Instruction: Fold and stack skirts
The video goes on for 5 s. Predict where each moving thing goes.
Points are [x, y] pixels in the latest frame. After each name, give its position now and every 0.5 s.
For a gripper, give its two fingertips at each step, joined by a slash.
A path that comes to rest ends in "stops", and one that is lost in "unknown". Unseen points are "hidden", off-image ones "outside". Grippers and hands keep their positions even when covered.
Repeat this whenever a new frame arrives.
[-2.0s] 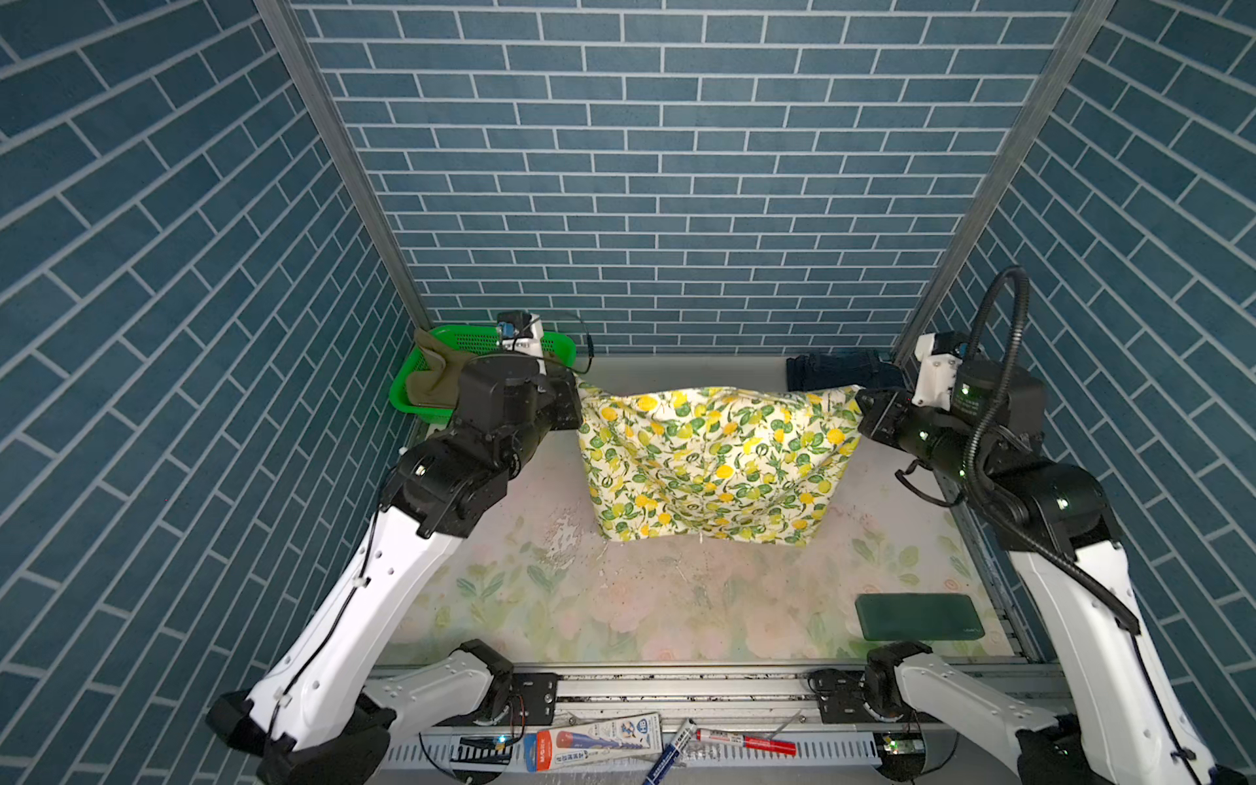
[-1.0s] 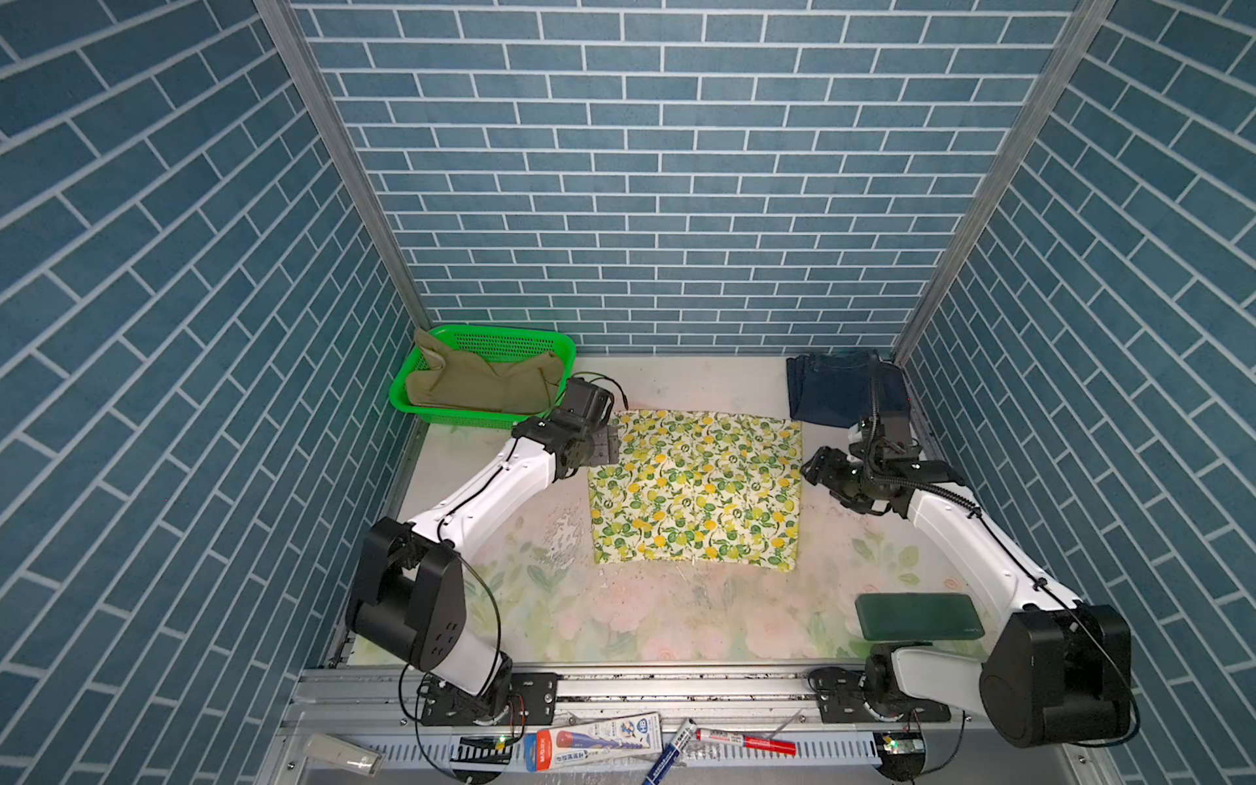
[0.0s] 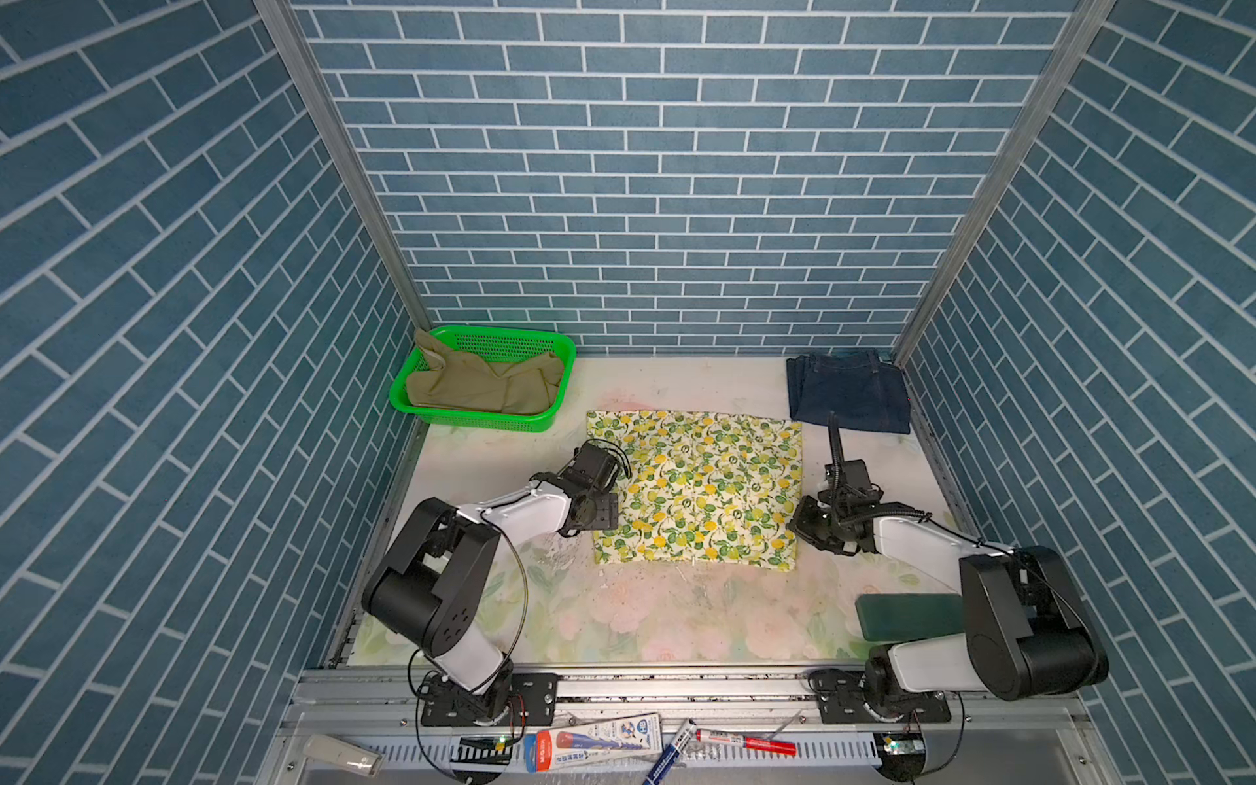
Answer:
lemon print skirt: [697, 489] [693, 487] [671, 487] [650, 487] [650, 487] [683, 493] stops
robot's left gripper: [569, 516]/[609, 515] [582, 511]/[604, 510] [597, 510]/[597, 510] [598, 513]/[598, 513] [602, 513]/[602, 513] [661, 537]/[661, 537] [628, 517]/[658, 522] [669, 447]/[695, 461] [689, 427]/[704, 438] [689, 431]/[689, 431] [653, 418]/[653, 418]
robot's right gripper: [790, 526]/[791, 527] [784, 510]/[784, 511] [743, 477]/[744, 477] [641, 470]/[652, 470] [692, 455]/[719, 462] [749, 441]/[776, 452] [751, 453]/[780, 461] [795, 464]/[822, 478] [797, 470]/[820, 484] stops

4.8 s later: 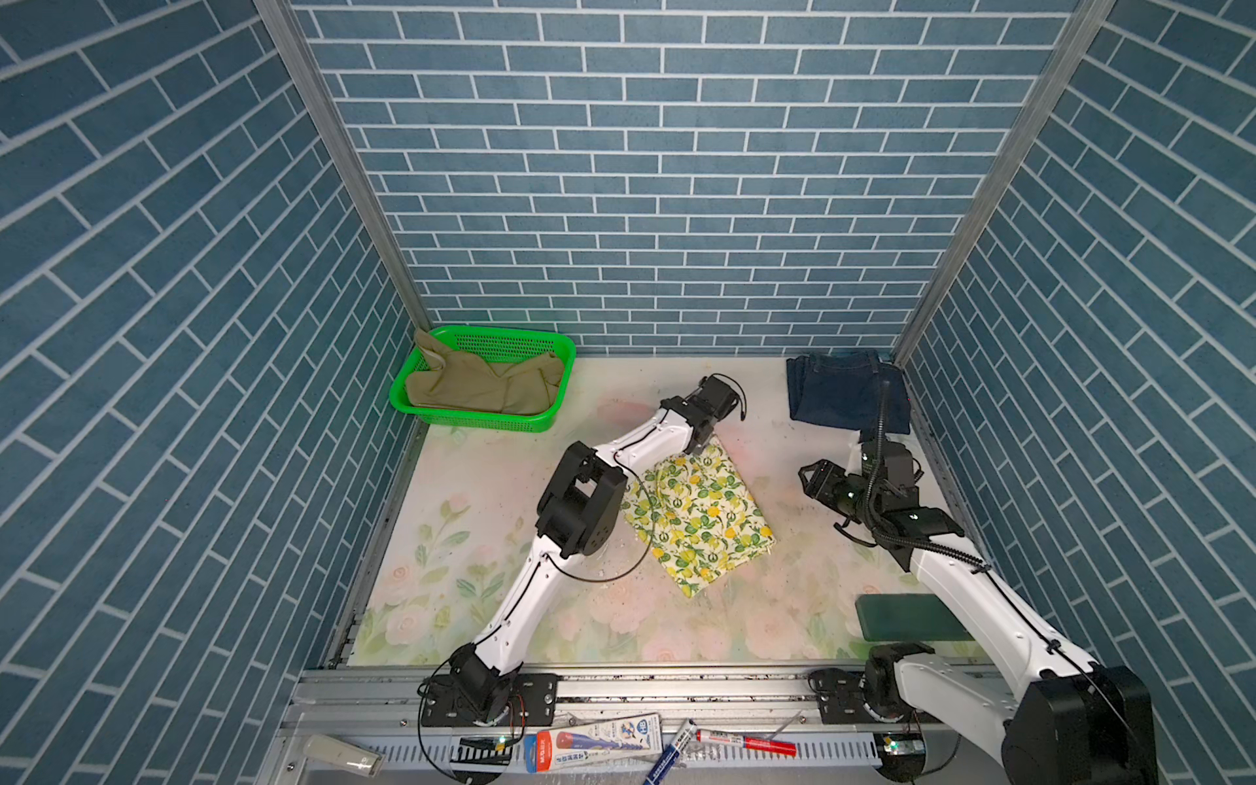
lemon print skirt: [687, 497] [685, 497] [684, 498] [681, 494] [687, 475] stops
robot's left gripper: [676, 428]/[677, 428] [614, 440]/[616, 440] [604, 445]/[606, 445] [596, 465]/[599, 464] [591, 460]/[596, 459] [594, 468]/[614, 464] [604, 460]/[615, 456] stops
robot's right gripper: [802, 471]/[825, 484] [772, 492]/[797, 501] [747, 521]/[773, 525] [761, 509]/[762, 509] [760, 445]/[761, 445] [759, 463]/[785, 459] [766, 499]/[791, 498] [765, 517]/[789, 518] [759, 521]/[779, 524] stops

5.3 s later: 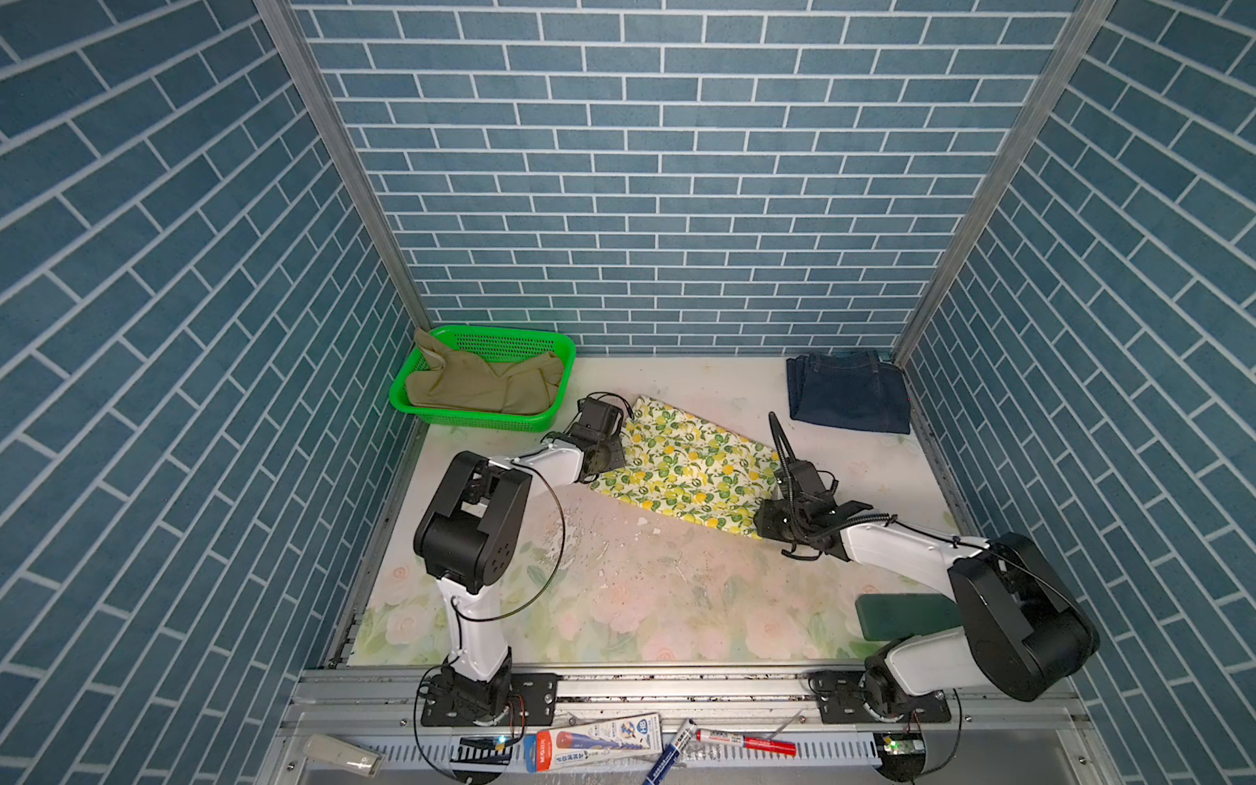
robot's left gripper: [607, 455]/[607, 455] [608, 454]/[608, 454] [608, 449]/[608, 449] [604, 433]/[604, 433] [599, 463]/[599, 463] [596, 470]/[596, 470] [593, 460]/[593, 460] [591, 475]/[591, 475] [577, 478]/[595, 474] [581, 463]/[608, 460] [586, 471]/[612, 471]
robot's right gripper: [754, 519]/[770, 523] [753, 508]/[763, 510] [759, 504]/[760, 505] [765, 484]/[766, 484] [765, 519]/[766, 519] [759, 528]/[760, 528] [759, 523]/[759, 524] [756, 532]/[757, 532] [756, 530]/[780, 534] [771, 499]/[796, 512] [762, 498]/[780, 511]

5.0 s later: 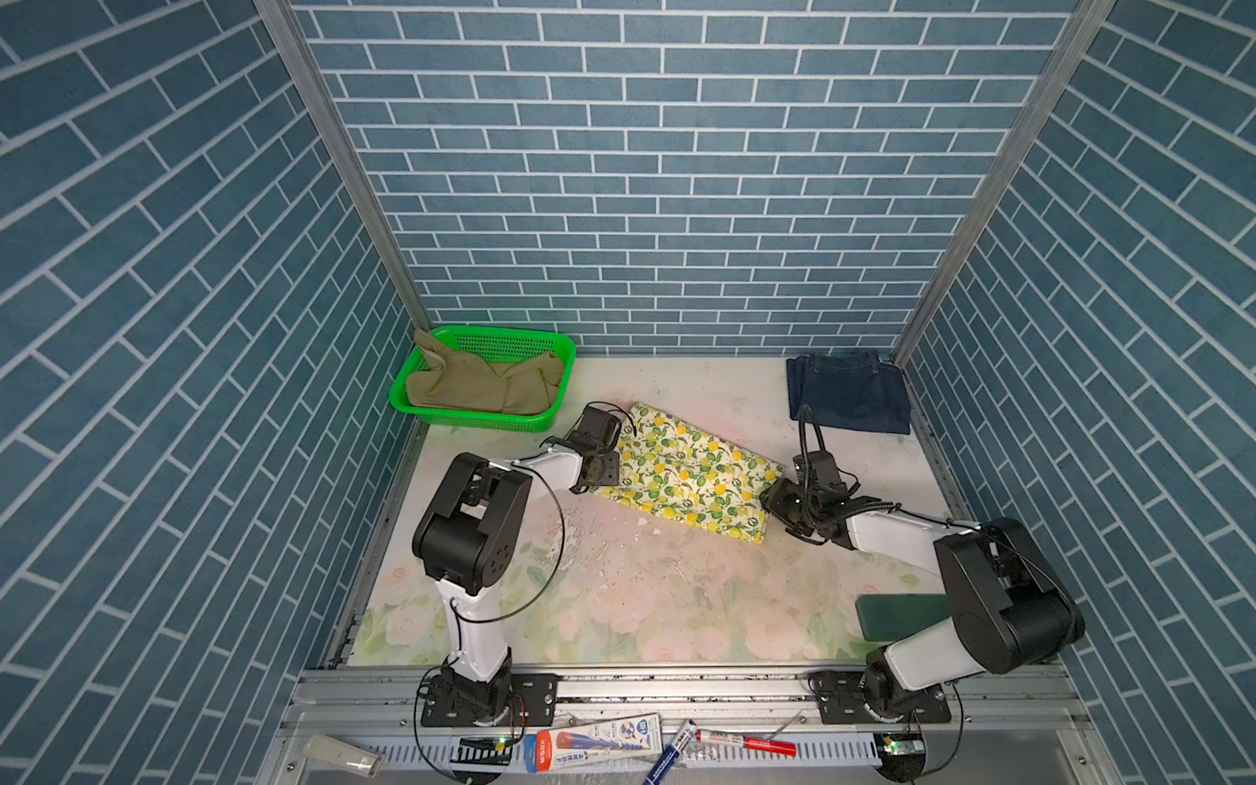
lemon print skirt: [689, 475] [690, 478] [698, 486] [707, 496] [711, 494] [712, 497] [701, 502] [682, 504] [679, 504] [684, 507] [701, 518]
robot's left gripper: [586, 471]/[612, 471] [586, 470]/[610, 471] [594, 464]/[621, 464] [623, 465]/[645, 465] [634, 463]/[635, 463] [640, 477]/[640, 477] [641, 484]/[642, 484] [641, 489]/[641, 489] [641, 491]/[641, 491] [641, 491]/[642, 491] [662, 505]/[662, 505]
robot's right gripper: [761, 496]/[778, 509] [761, 496]/[762, 497] [784, 515]/[786, 516] [784, 516]/[786, 516] [791, 503]/[793, 504] [793, 484]/[795, 485] [753, 478]/[755, 478] [681, 470]/[683, 471] [661, 471]/[680, 480] [713, 470]/[734, 481] [741, 486]/[761, 493]

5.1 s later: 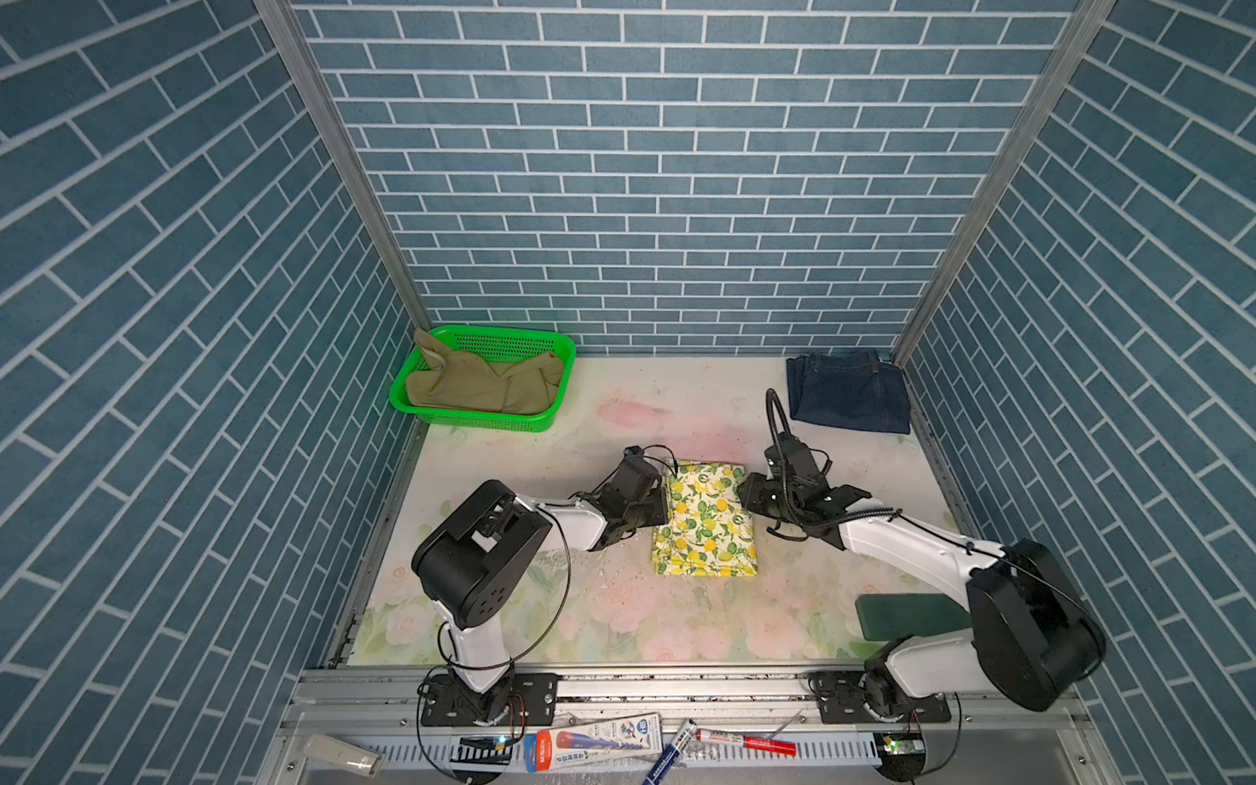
robot's left gripper: [662, 506]/[662, 506] [662, 507]/[662, 507] [662, 506]/[662, 506] [637, 500]/[655, 499] [665, 485]/[677, 485] [671, 488]/[680, 488] [665, 483]/[671, 482] [657, 476]/[677, 475] [665, 484]/[681, 486] [665, 498]/[665, 498] [662, 496]/[662, 496]
robot's right gripper: [737, 490]/[752, 494] [695, 492]/[703, 495] [686, 486]/[694, 489] [685, 487]/[693, 490] [685, 489]/[693, 492] [691, 496]/[698, 499] [711, 508]/[729, 516] [748, 499]/[778, 511] [741, 487]/[770, 500] [733, 486]/[760, 496] [731, 477]/[752, 483]

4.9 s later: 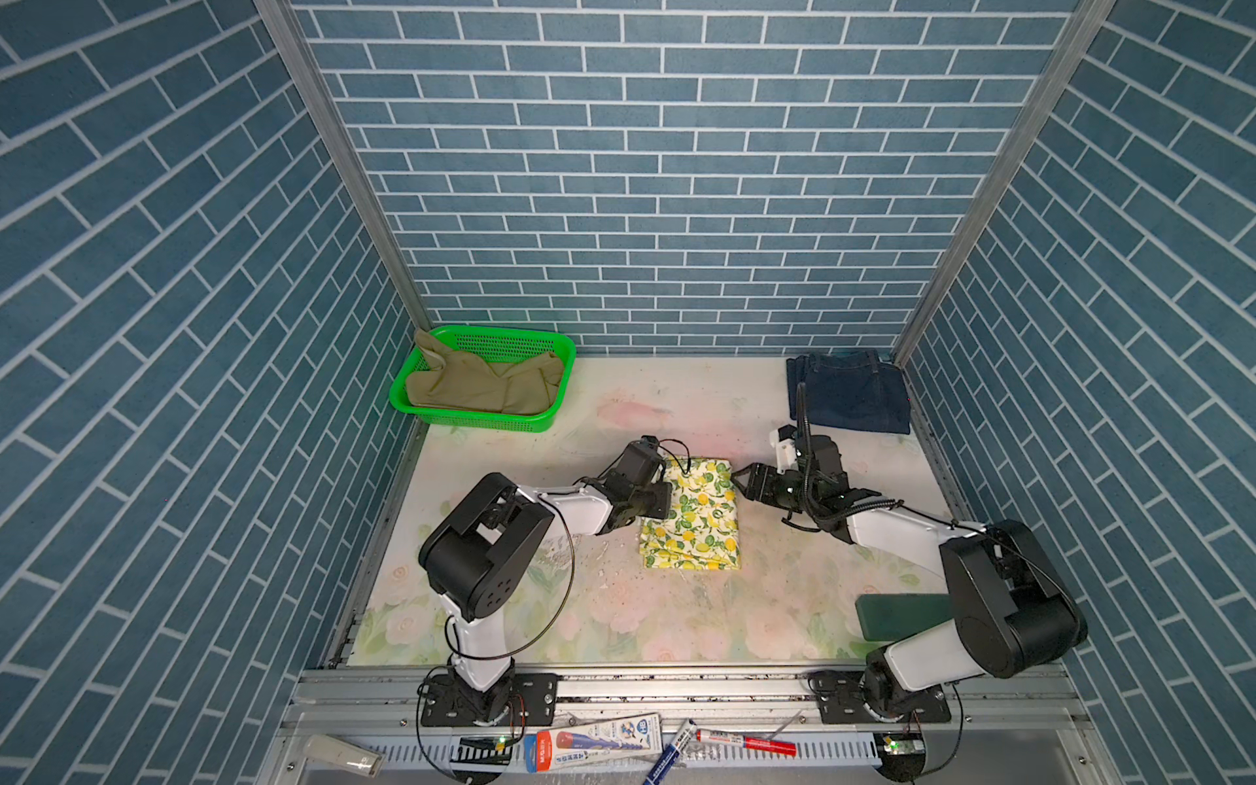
robot's right gripper: [732, 477]/[754, 483] [710, 471]/[719, 473] [711, 476]/[716, 478] [721, 459]/[733, 463] [719, 470]/[730, 474] [719, 450]/[729, 454] [688, 458]/[696, 462] [726, 452]/[741, 460] [709, 456]/[732, 467] [703, 459]/[720, 466] [702, 474]/[707, 476]

